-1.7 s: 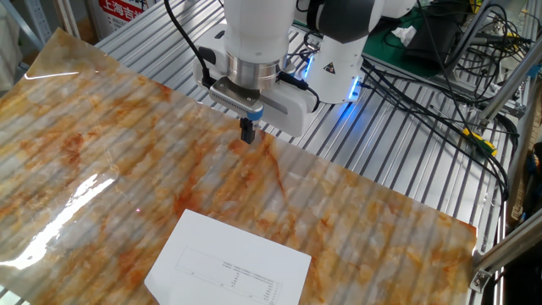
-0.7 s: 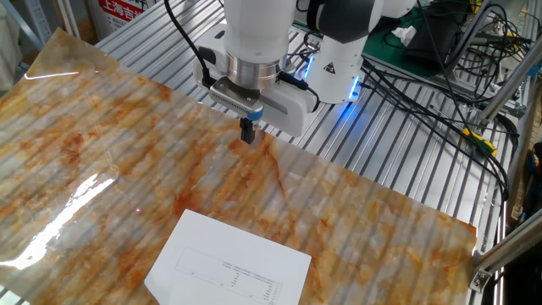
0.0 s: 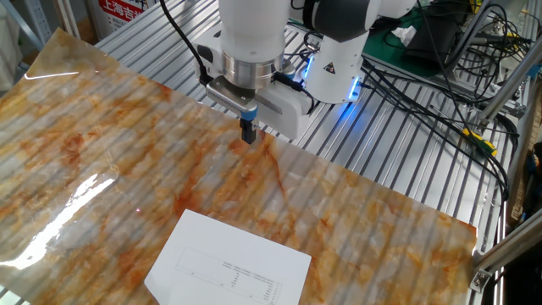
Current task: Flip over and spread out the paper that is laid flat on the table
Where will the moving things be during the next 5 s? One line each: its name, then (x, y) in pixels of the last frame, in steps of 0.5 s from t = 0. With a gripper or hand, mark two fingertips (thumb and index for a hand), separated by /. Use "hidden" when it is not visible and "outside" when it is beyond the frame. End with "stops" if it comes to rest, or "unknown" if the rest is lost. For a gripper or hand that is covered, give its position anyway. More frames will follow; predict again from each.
white printed paper sheet: (229, 274) (229, 274) (229, 274) (229, 274) (241, 228) (256, 186) (258, 182) stops
human hand: outside outside outside outside (267, 263)/(253, 243) (267, 256)/(255, 233) (268, 253)/(258, 227) stops
gripper: (248, 140)/(248, 140) (247, 143)/(247, 143) (242, 149)/(242, 149) (230, 163)/(230, 163) (221, 174)/(221, 174) (220, 175)/(220, 175) (220, 175)/(220, 175) (221, 175)/(221, 175) (216, 170)/(216, 170) (208, 170)/(208, 170) (206, 173)/(206, 173)

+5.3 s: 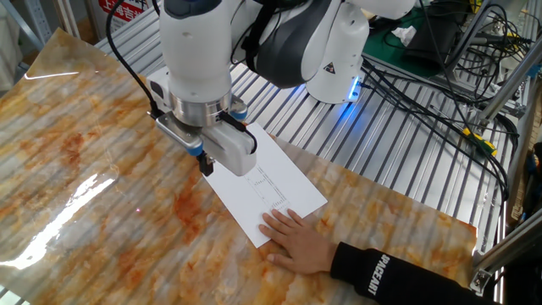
white printed paper sheet: (258, 182) (258, 182) (258, 182) (258, 182) (258, 182) (258, 182) (258, 182) (258, 182) (249, 187) (227, 206) (209, 224)
human hand: (267, 257)/(259, 226) (268, 248)/(262, 218) (269, 240)/(266, 210) (270, 236)/(268, 207) (265, 233)/(263, 206) (252, 244)/(248, 215) (256, 248)/(254, 229) (260, 245)/(255, 232) (259, 244)/(255, 231) (264, 246)/(258, 229) (270, 250)/(259, 230)
gripper: (206, 172)/(206, 172) (205, 172)/(205, 172) (207, 171)/(207, 171) (212, 162)/(212, 162) (211, 155)/(211, 155) (203, 150)/(203, 150) (197, 149)/(197, 149) (197, 148)/(197, 148) (198, 150)/(198, 150) (205, 156)/(205, 156) (209, 163)/(209, 163)

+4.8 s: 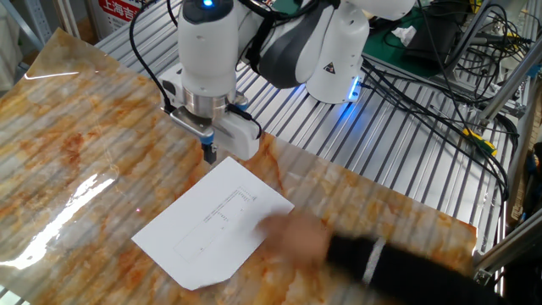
white printed paper sheet: (213, 224) (202, 224) (190, 224) stops
human hand: (268, 246)/(257, 226) (273, 255)/(262, 235) (279, 265)/(268, 244) outside outside outside outside outside outside outside outside
gripper: (210, 161)/(210, 161) (209, 164)/(209, 164) (209, 163)/(209, 163) (209, 163)/(209, 163) (209, 164)/(209, 164) (209, 163)/(209, 163) (210, 164)/(210, 164) (213, 165)/(213, 165) (231, 178)/(231, 178) (243, 190)/(243, 190) (246, 199)/(246, 199)

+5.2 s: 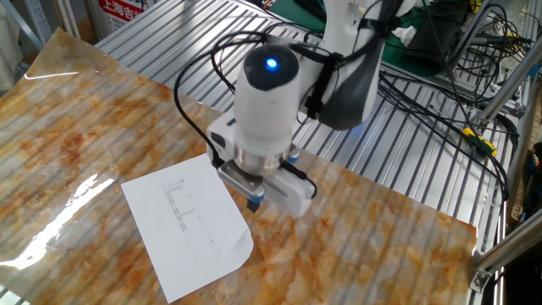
gripper: (252, 209)/(252, 209) (252, 214)/(252, 214) (253, 214)/(253, 214) (254, 213)/(254, 213) (253, 212)/(253, 212) (255, 217)/(255, 217) (258, 235)/(258, 235) (259, 242)/(259, 242) stops

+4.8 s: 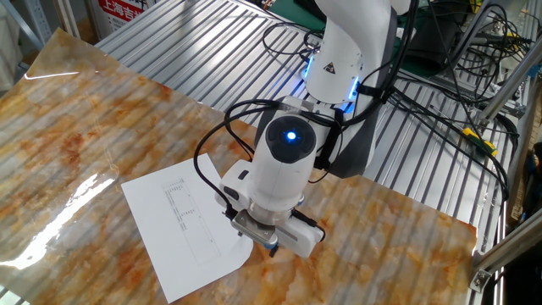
white printed paper sheet: (188, 225) (188, 225) (188, 225) (188, 225) (188, 225) (188, 225) (188, 225) (188, 225) (189, 225) (196, 223) (207, 221)
gripper: (257, 244)/(257, 244) (256, 243)/(259, 245) (237, 237)/(271, 257) (235, 240)/(270, 259) (235, 242)/(269, 261) (234, 242)/(268, 261) (235, 242)/(268, 261) (235, 242)/(268, 261) (235, 242)/(268, 261) (253, 250)/(253, 250) (262, 244)/(262, 244)

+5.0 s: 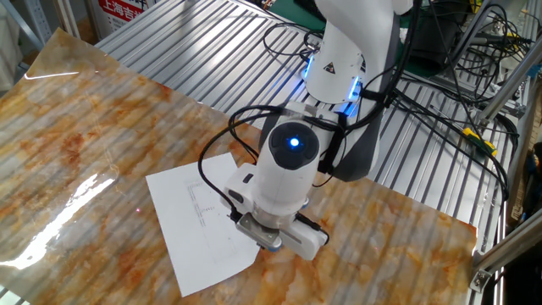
white printed paper sheet: (207, 221) (215, 220) (233, 218) (248, 217) (256, 218) (255, 219) (253, 219) (252, 219) (255, 220) (264, 216) (282, 213)
gripper: (262, 244)/(262, 244) (270, 236)/(270, 236) (282, 227)/(282, 227) (286, 221)/(286, 221) (283, 216)/(283, 216) (279, 215)/(279, 215) (276, 218)/(276, 218) (276, 218)/(276, 218) (279, 208)/(279, 208) (283, 188)/(283, 188) (298, 174)/(298, 174)

